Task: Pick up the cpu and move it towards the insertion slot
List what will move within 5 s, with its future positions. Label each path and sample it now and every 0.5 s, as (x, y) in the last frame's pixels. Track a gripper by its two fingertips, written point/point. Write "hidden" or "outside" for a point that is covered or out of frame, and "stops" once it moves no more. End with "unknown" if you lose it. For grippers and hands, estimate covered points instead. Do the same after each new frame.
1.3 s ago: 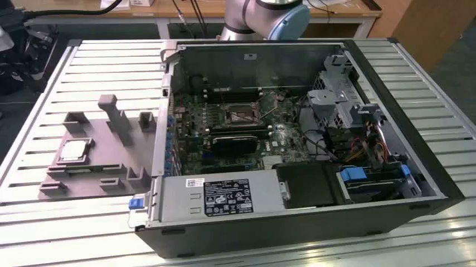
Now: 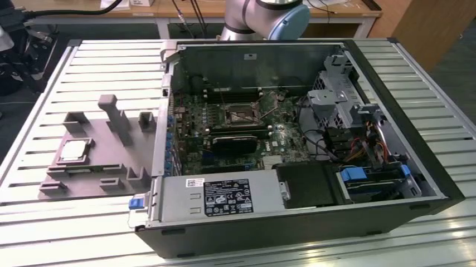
gripper: (45, 92)/(44, 92) (46, 94)/(46, 94) (49, 97)/(49, 97) (51, 100)/(51, 100) (53, 103)/(53, 103) (55, 105)/(55, 105) (57, 108)/(56, 108) (59, 111)/(59, 111) (61, 114)/(61, 114) (62, 117)/(62, 117) (62, 121)/(62, 121)

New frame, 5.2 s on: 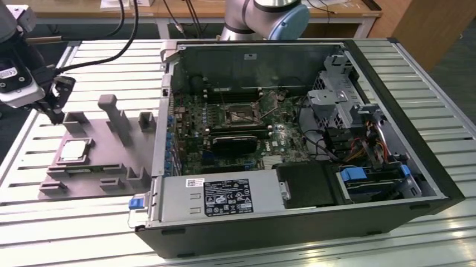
gripper: (63, 122)/(63, 122) (63, 126)/(63, 126) (64, 130)/(64, 130) (65, 133)/(65, 133) (65, 136)/(65, 136) (66, 138)/(66, 138) (67, 141)/(66, 141) (69, 144)/(69, 144) (71, 146)/(71, 146) (73, 149)/(73, 149) (76, 150)/(75, 150)

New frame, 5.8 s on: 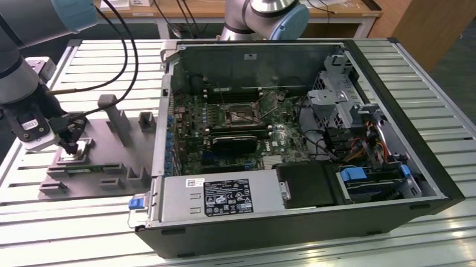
gripper: (76, 151)/(76, 151) (79, 151)/(74, 151) (83, 151)/(69, 151) (88, 150)/(64, 151) (89, 149)/(62, 151) (90, 150)/(63, 151) stops

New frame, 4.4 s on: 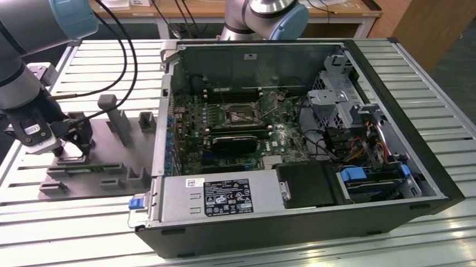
silver square CPU: (73, 150) (73, 150) (72, 149) (71, 147) (69, 146) (68, 143) (64, 140) (61, 136) (57, 131) (52, 126) (48, 121)
gripper: (89, 152)/(63, 153) (87, 152)/(66, 154) (87, 152)/(66, 153) (86, 151)/(65, 152) (84, 149)/(63, 150) (82, 146)/(60, 147) (80, 143)/(57, 144) (77, 139)/(54, 140) (73, 135)/(49, 136) (70, 130)/(46, 132) (66, 125)/(41, 126)

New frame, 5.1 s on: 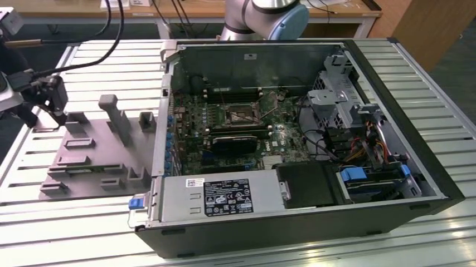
silver square CPU: (46, 120) (40, 114) (33, 107) (26, 99) (19, 91) (20, 89) (21, 86) (22, 84) (34, 83) (48, 82) (63, 81)
gripper: (65, 124)/(40, 125) (60, 118)/(34, 119) (54, 110)/(27, 112) (48, 103)/(20, 104) (42, 95)/(13, 96) (37, 89)/(7, 90) (36, 88)/(6, 89) (43, 88)/(13, 89) (56, 87)/(26, 89) (70, 87)/(41, 88) (86, 87)/(56, 88)

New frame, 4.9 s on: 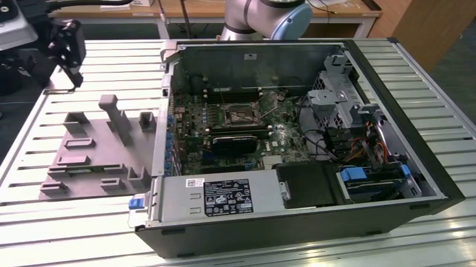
silver square CPU: (60, 82) (75, 81) (90, 81) (105, 80) (120, 80) (134, 79) (148, 79) (162, 78) (176, 78) (190, 77) (204, 77)
gripper: (82, 87)/(53, 88) (98, 86)/(69, 87) (113, 86)/(84, 87) (127, 86)/(99, 86) (142, 85)/(114, 86) (156, 85)/(128, 86) (171, 84)/(143, 85) (185, 84)/(157, 85) (198, 84)/(172, 84) (212, 83)/(186, 84) (225, 83)/(199, 84)

